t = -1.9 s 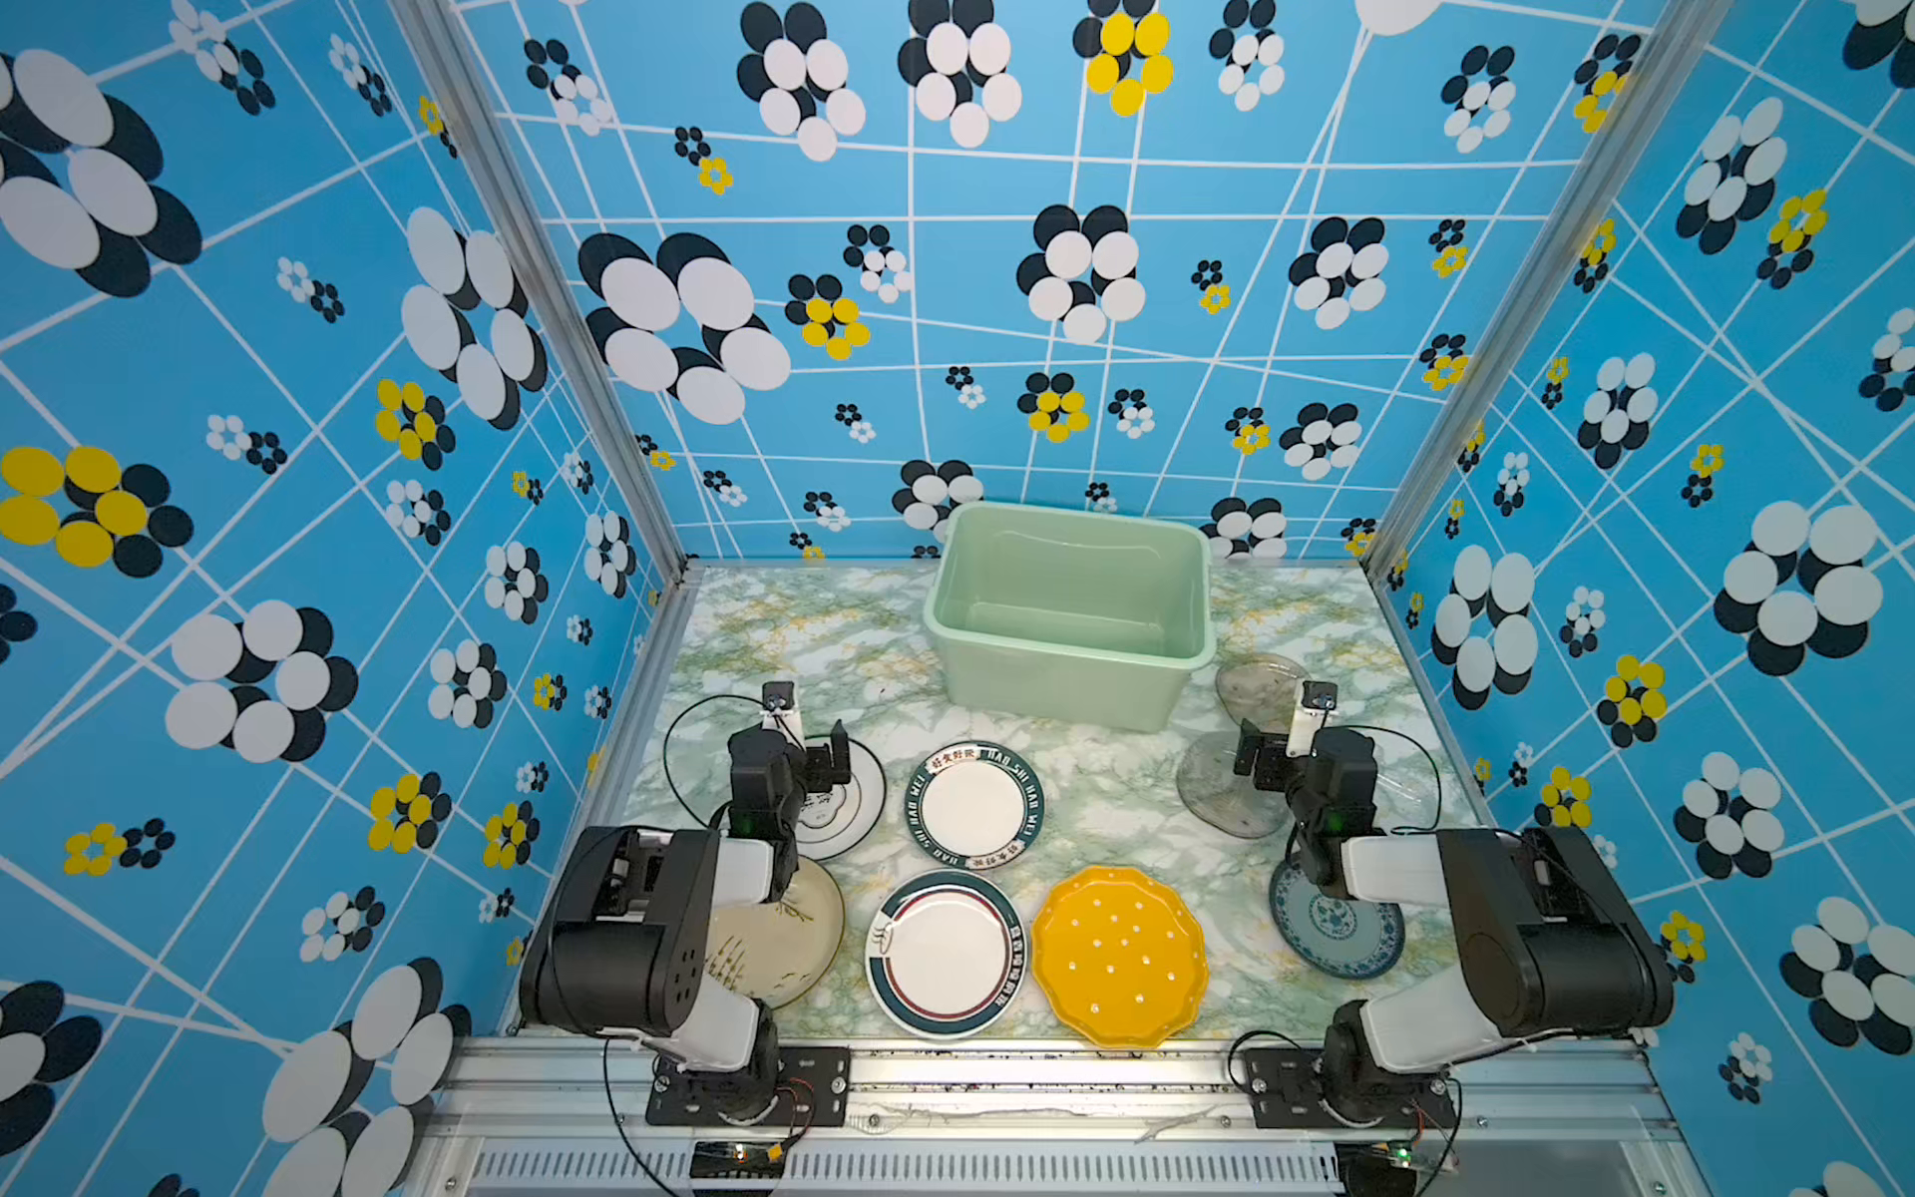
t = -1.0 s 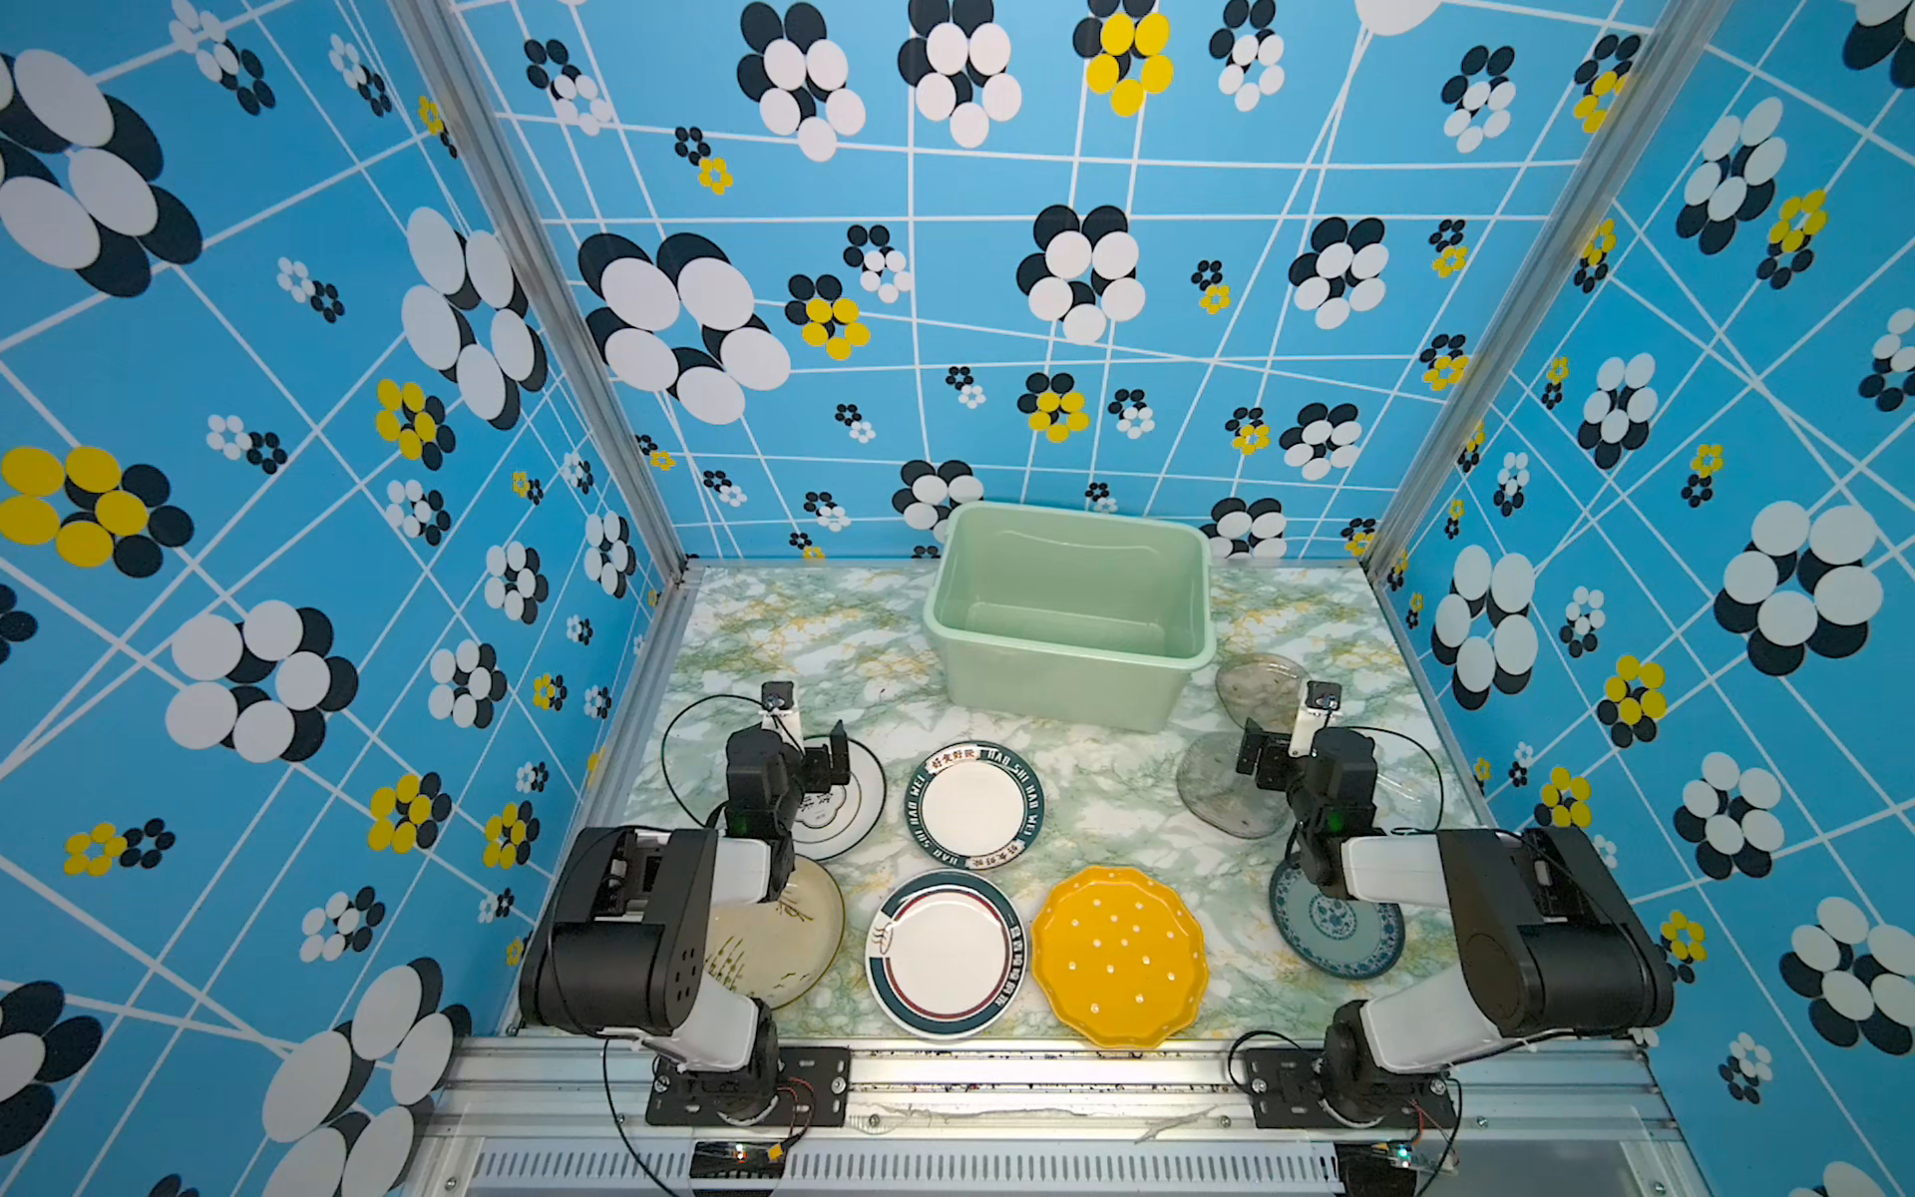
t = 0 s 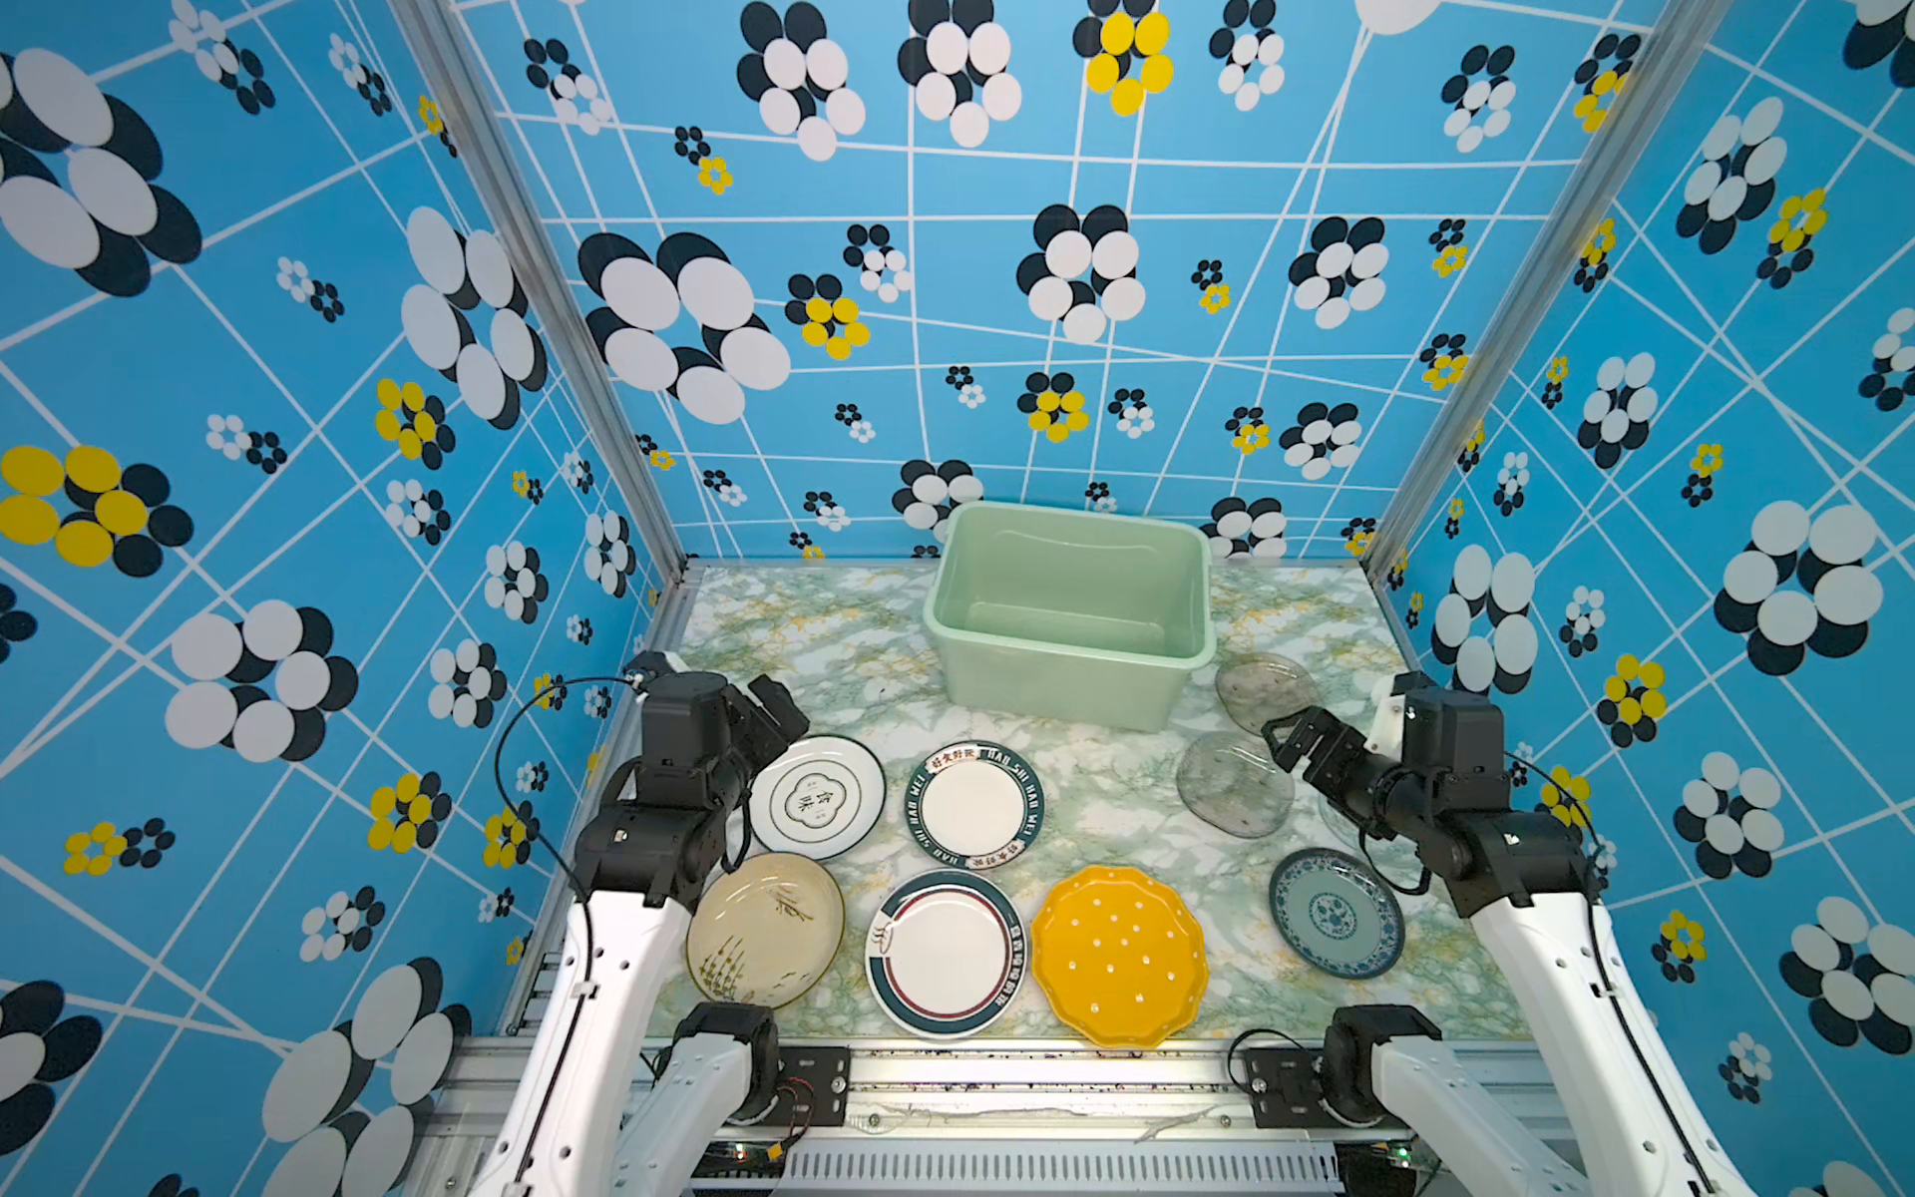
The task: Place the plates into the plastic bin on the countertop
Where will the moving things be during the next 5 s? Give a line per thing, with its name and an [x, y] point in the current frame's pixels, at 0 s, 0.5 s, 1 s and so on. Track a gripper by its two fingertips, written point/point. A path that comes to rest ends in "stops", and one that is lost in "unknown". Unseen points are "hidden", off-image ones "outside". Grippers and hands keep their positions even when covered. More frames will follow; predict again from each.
yellow polka-dot plate: [1119, 955] [1119, 955] [1119, 955] [1119, 955] [1101, 901] [1126, 898] [1133, 904] [1125, 862] [1125, 850] stops
robot's left gripper: [715, 739]/[781, 687] [834, 798]/[888, 757] [945, 850]/[1015, 849] [988, 865]/[1058, 877] [991, 853]/[1062, 864] [997, 851]/[1068, 857] [1009, 853]/[1075, 848] [1021, 862]/[1080, 852] [1055, 850]/[1085, 843] [1064, 835]/[1079, 830] [1059, 833]/[1072, 828]
robot's right gripper: [1267, 728]/[1326, 774] [1210, 888]/[1263, 933] [1178, 933]/[1222, 956] [1175, 922]/[1195, 931] [1171, 915]/[1177, 917] [1198, 924]/[1202, 925] [1209, 934]/[1213, 936] [1199, 895]/[1203, 897] stops

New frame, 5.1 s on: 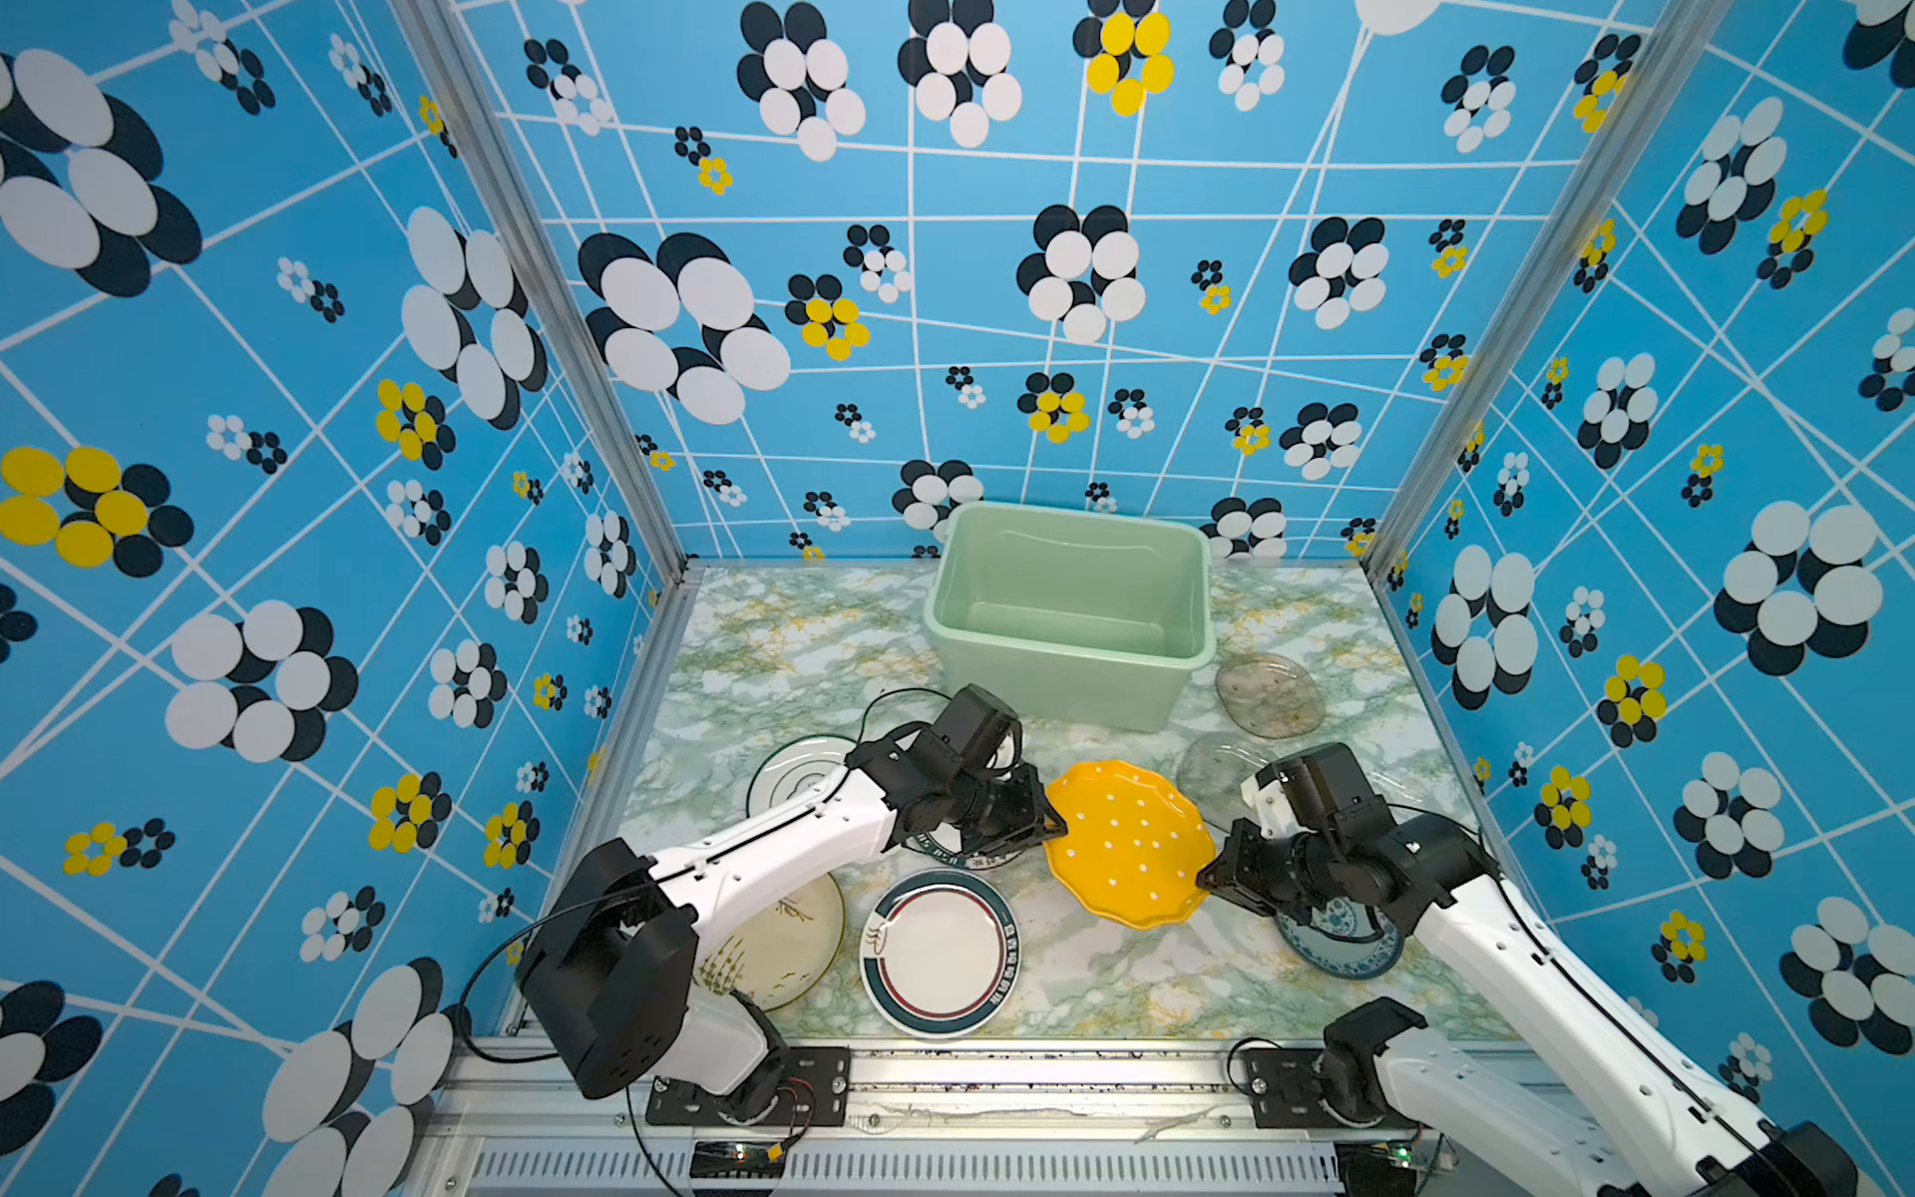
yellow polka-dot plate: [1128, 841] [1113, 832] [1107, 820] [1107, 810] [1108, 797] [1114, 784] [1129, 776] [1126, 718] [1086, 619] [1041, 563] [1019, 593]
robot's left gripper: [1057, 831]/[1069, 825] [1045, 826]/[1055, 819] [1040, 821]/[1050, 813] [1039, 813]/[1048, 805] [1042, 803]/[1050, 795] [1046, 797]/[1055, 788] [1035, 779]/[1063, 750] [939, 727]/[976, 694] [874, 674]/[934, 643] [866, 642]/[928, 614] [866, 641]/[930, 617]
robot's right gripper: [1198, 880]/[1201, 882] [1185, 862]/[1192, 866] [1157, 824]/[1193, 850] [1166, 816]/[1201, 850] [1155, 812]/[1167, 830] [1166, 803]/[1172, 813] [1195, 798]/[1202, 807] [1196, 723]/[1203, 733] [1140, 610]/[1148, 620] [1093, 561]/[1100, 570] [1060, 586]/[1069, 593]

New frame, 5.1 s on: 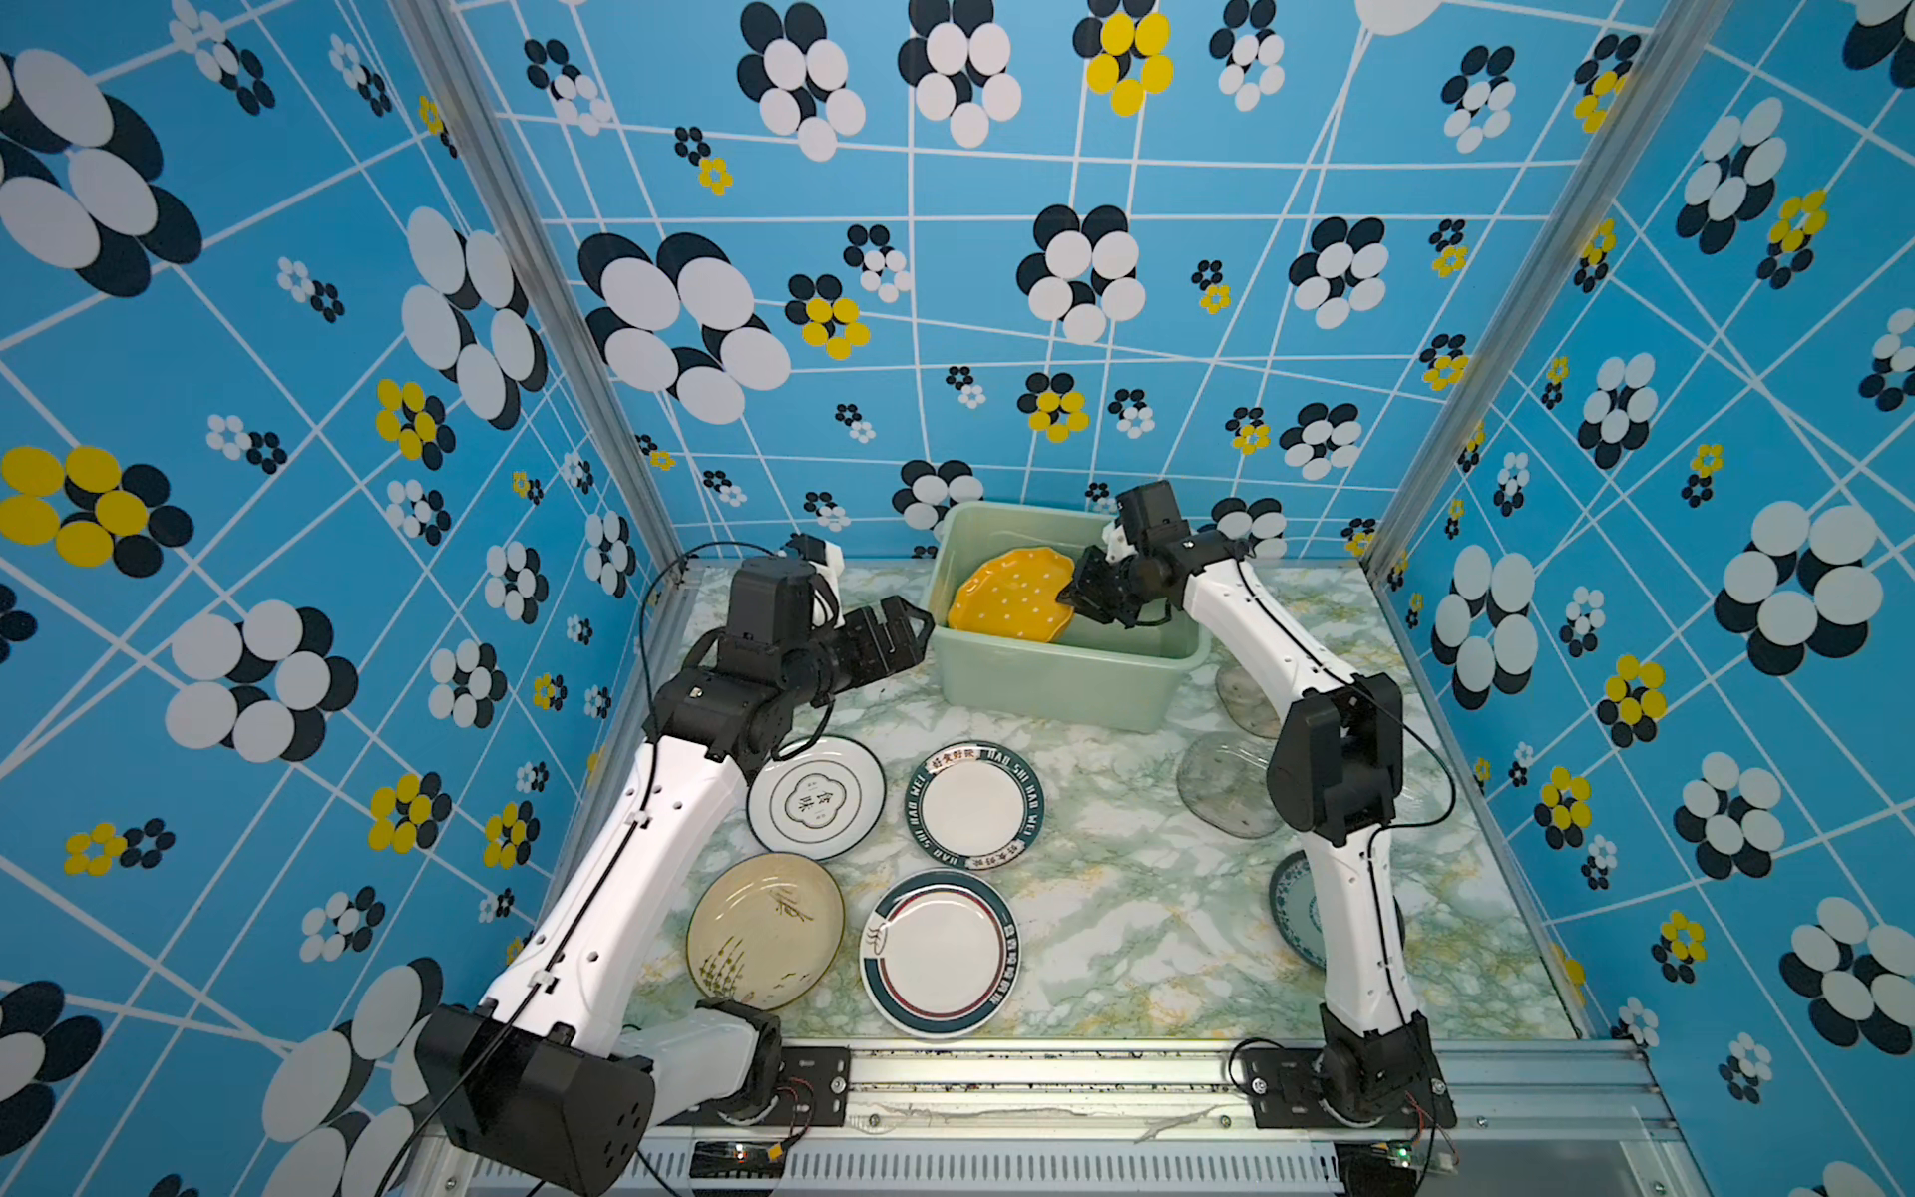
yellow polka-dot plate: [1014, 598] [1017, 625] stops
robot's left gripper: [865, 641]/[929, 617] [861, 641]/[927, 616] [856, 644]/[922, 620] [807, 664]/[878, 635] [744, 706]/[818, 664] [709, 793]/[790, 743] [723, 869]/[804, 815] [804, 852]/[882, 814] [846, 818]/[918, 782] [862, 803]/[932, 769] [864, 804]/[934, 769]
robot's right gripper: [1059, 595]/[1067, 602] [1053, 623]/[1062, 628] [1044, 623]/[1058, 631] [1048, 627]/[1080, 641] [1055, 592]/[1095, 605] [994, 664]/[1036, 659] [937, 829]/[977, 806] [1027, 857]/[1069, 853] [1027, 816]/[1055, 837] [1012, 804]/[1027, 824] [1017, 816]/[1018, 817]

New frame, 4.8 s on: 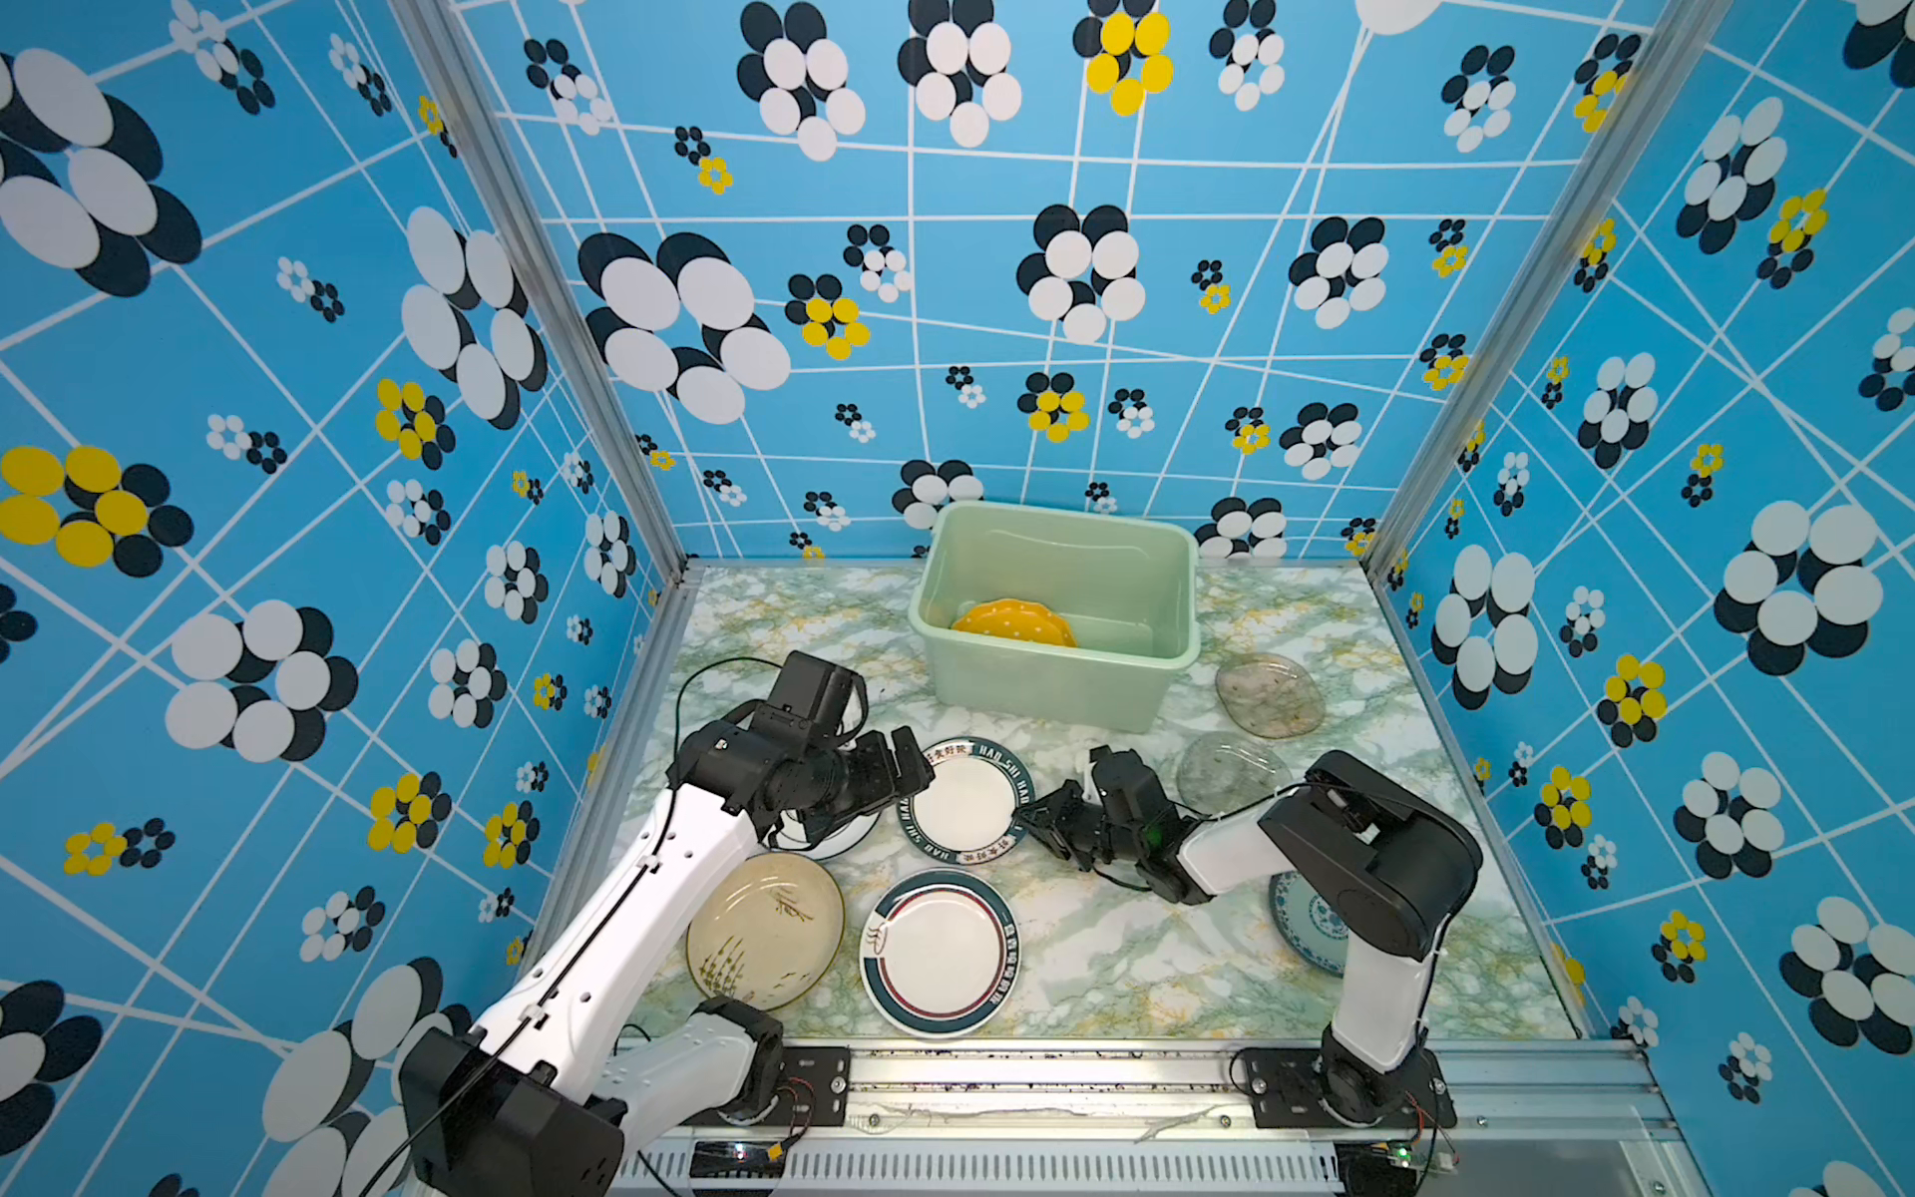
yellow polka-dot plate: [1011, 637] [1011, 637] [1011, 637] [1011, 637] [1011, 637] [1010, 638] [1007, 640] [1004, 643] [996, 659] [986, 686] [976, 712]
white plate with lettered green rim: [967, 799] [990, 805] [1050, 814] [1050, 681] [1050, 585] [1047, 571] [1040, 600] [1032, 629] [1018, 656] [998, 683] [978, 709]
light green plastic bin: [1056, 610] [1056, 610] [1056, 610] [1056, 610] [1056, 610] [1055, 613] [1050, 619] [1046, 626] [1037, 644] [1026, 669] [1014, 694]
robot's left gripper: [864, 804]/[933, 769] [867, 802]/[936, 767] [855, 743]/[925, 710] [836, 726]/[903, 682] [861, 714]/[919, 662] [885, 705]/[940, 656] [891, 710]/[945, 660] [890, 713]/[944, 664] [883, 711]/[936, 661] [876, 718]/[930, 668] [874, 724]/[929, 673]
robot's right gripper: [1014, 813]/[1019, 820] [1041, 820]/[1042, 821] [1109, 818]/[1112, 818] [1115, 682]/[1117, 683] [1111, 569]/[1113, 570] [1102, 574]/[1104, 575] [1093, 595]/[1095, 597] [1079, 642]/[1081, 643] [1047, 691]/[1049, 692] [1031, 709]/[1033, 710] [1020, 716]/[1022, 718]

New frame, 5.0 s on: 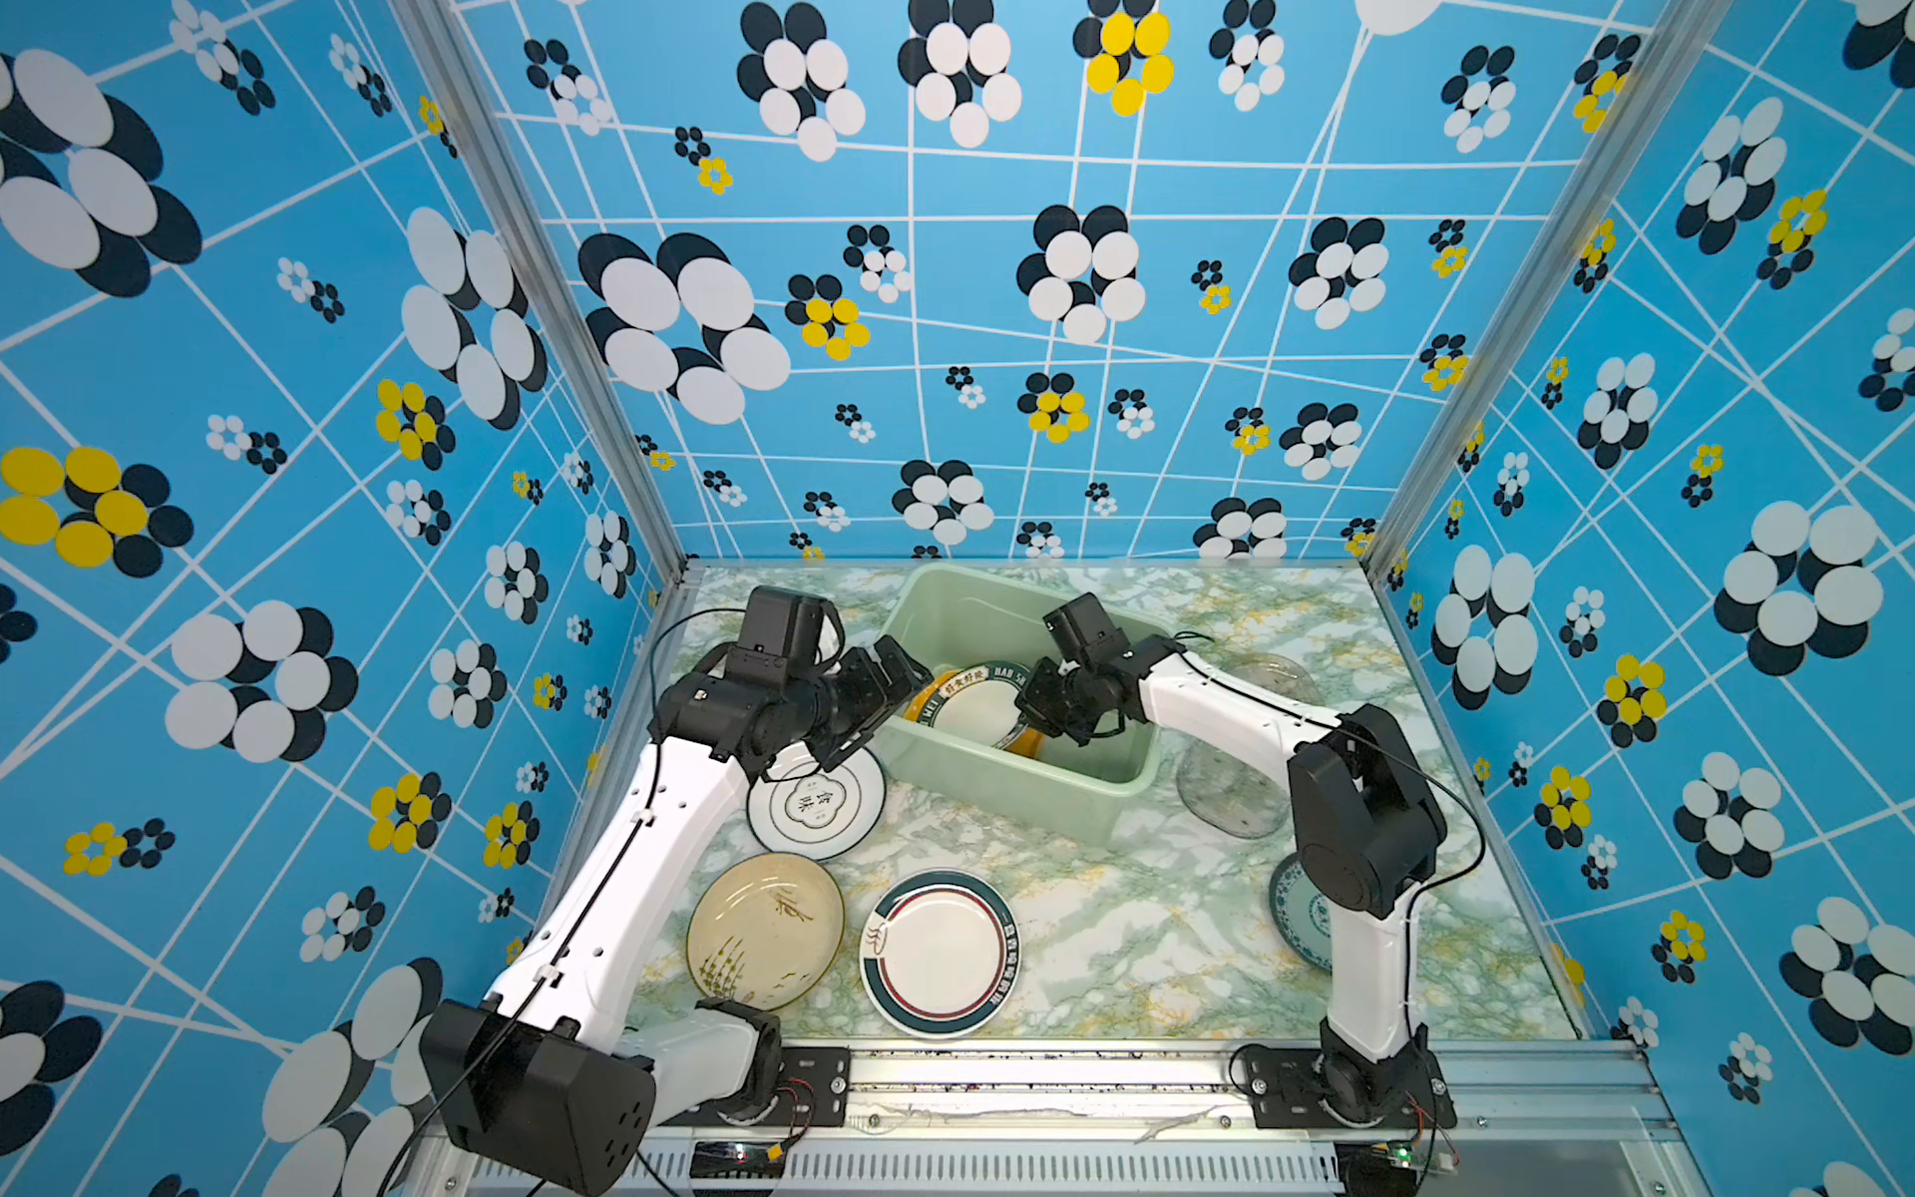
robot's left gripper: [874, 724]/[929, 673] [873, 726]/[928, 675] [871, 726]/[927, 674] [860, 711]/[919, 661] [842, 668]/[898, 616] [809, 653]/[869, 600] [820, 698]/[889, 659] [806, 788]/[881, 754] [819, 863]/[895, 831] [847, 898]/[924, 870] [853, 910]/[929, 877]
robot's right gripper: [1020, 716]/[1022, 718] [1013, 724]/[1020, 729] [989, 712]/[1012, 727] [982, 689]/[1036, 709] [1003, 707]/[1059, 713] [1027, 688]/[1079, 699] [964, 755]/[1017, 738] [982, 888]/[1045, 899] [993, 889]/[1044, 922] [979, 907]/[1025, 944] [990, 919]/[1020, 949]

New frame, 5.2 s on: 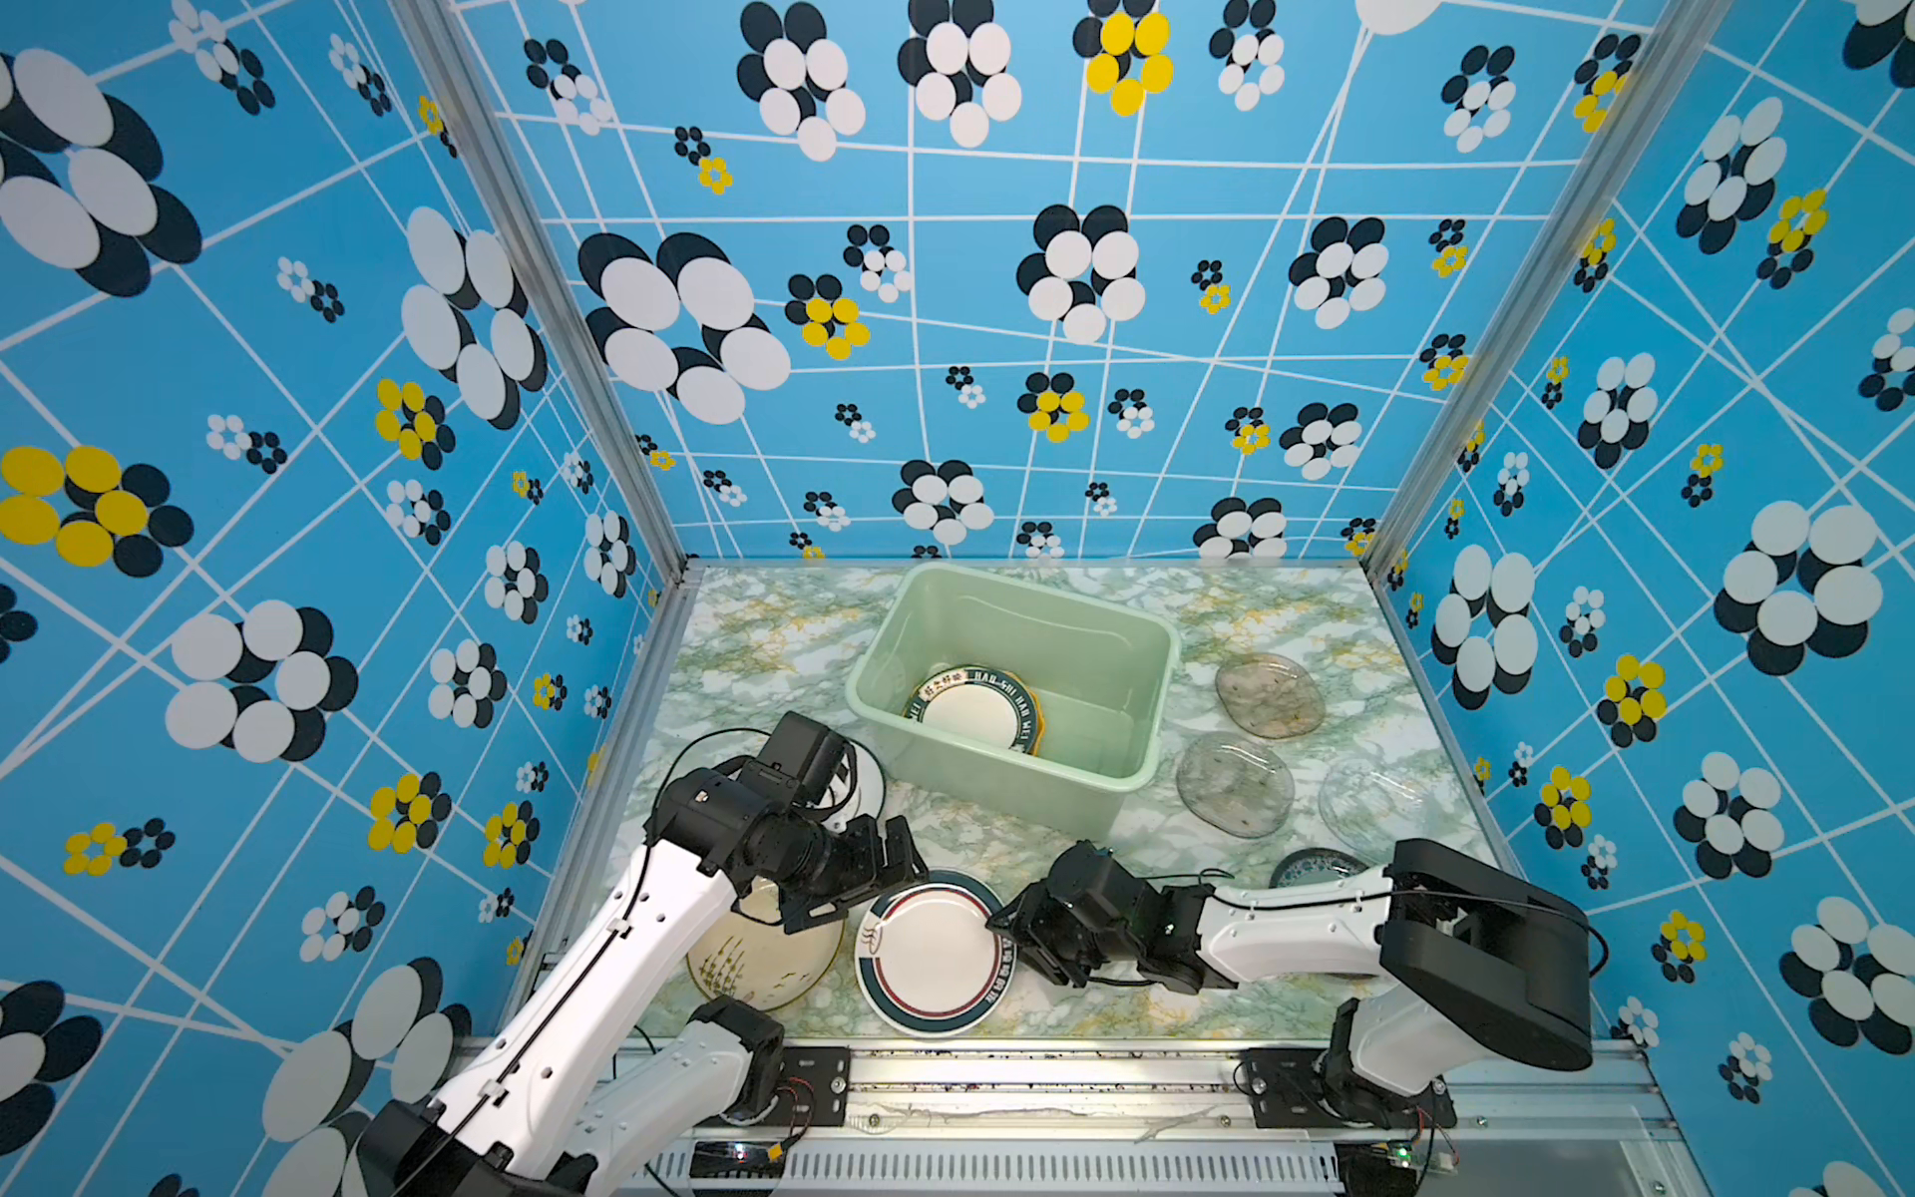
white plate with green and red bands: [934, 952] [928, 940] [946, 916] [967, 907] [962, 892] [957, 877] [967, 846] [964, 807] [972, 757] [1001, 689] [1023, 634]
robot's left gripper: [857, 906]/[931, 873] [858, 905]/[931, 871] [859, 912]/[931, 876] [855, 910]/[922, 867] [873, 924]/[917, 883] [903, 887]/[916, 871] [913, 857]/[915, 854] [911, 806]/[912, 803] [910, 787]/[911, 784] [901, 773]/[922, 722] [885, 691]/[931, 647]
robot's right gripper: [989, 924]/[1011, 948] [999, 940]/[1005, 947] [1012, 933]/[1014, 935] [1038, 913]/[1040, 914] [1034, 894]/[1035, 896] [1032, 885]/[1033, 886] [1040, 866]/[1050, 874] [1005, 812]/[1031, 837] [1008, 785]/[1011, 789] [1056, 699]/[1059, 702] [1057, 648]/[1061, 650]

